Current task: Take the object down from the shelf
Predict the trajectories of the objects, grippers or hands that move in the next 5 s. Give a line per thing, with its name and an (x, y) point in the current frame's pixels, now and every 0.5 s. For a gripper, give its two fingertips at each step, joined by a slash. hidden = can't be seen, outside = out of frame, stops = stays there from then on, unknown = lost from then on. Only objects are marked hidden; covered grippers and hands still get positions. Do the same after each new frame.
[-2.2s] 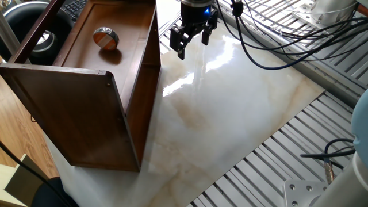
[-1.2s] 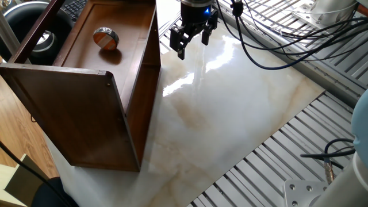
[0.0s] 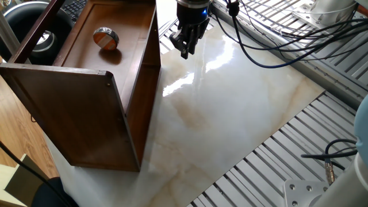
gripper: (184, 58)/(191, 53) (185, 58)/(191, 53) (183, 59)/(190, 53) (181, 58)/(188, 52) (186, 53)/(194, 47) (190, 47)/(197, 41) (189, 45)/(197, 38) (186, 37)/(194, 30) (183, 32)/(191, 22) (177, 19)/(186, 9) (174, 19)/(182, 8)

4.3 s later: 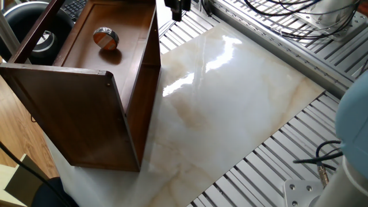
round orange tin: (106, 39) (106, 39) (106, 39) (106, 39) (106, 39) (106, 39) (106, 39) (106, 39) (114, 35) (129, 30) (147, 28)
gripper: (179, 21)/(188, 11) (177, 17)/(185, 6) (164, 27)/(171, 15) (158, 32)/(166, 17) (142, 39)/(150, 25) (130, 43)/(139, 29) (119, 48)/(129, 33) (108, 51)/(119, 36) (111, 43)/(111, 43) (132, 33)/(132, 33) (153, 30)/(153, 30)

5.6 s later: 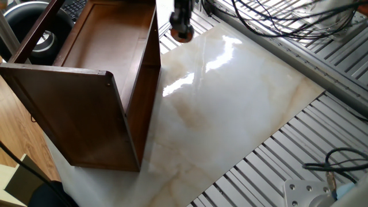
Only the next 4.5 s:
round orange tin: (182, 33) (196, 39) (210, 45) (217, 49) (212, 63) (213, 72) (214, 80) stops
gripper: (186, 35)/(186, 34) (198, 44)/(198, 44) (212, 47)/(212, 46) (218, 50)/(218, 50) (212, 65)/(213, 65) (214, 74)/(214, 74) (214, 82)/(216, 79) (212, 86)/(220, 75) stops

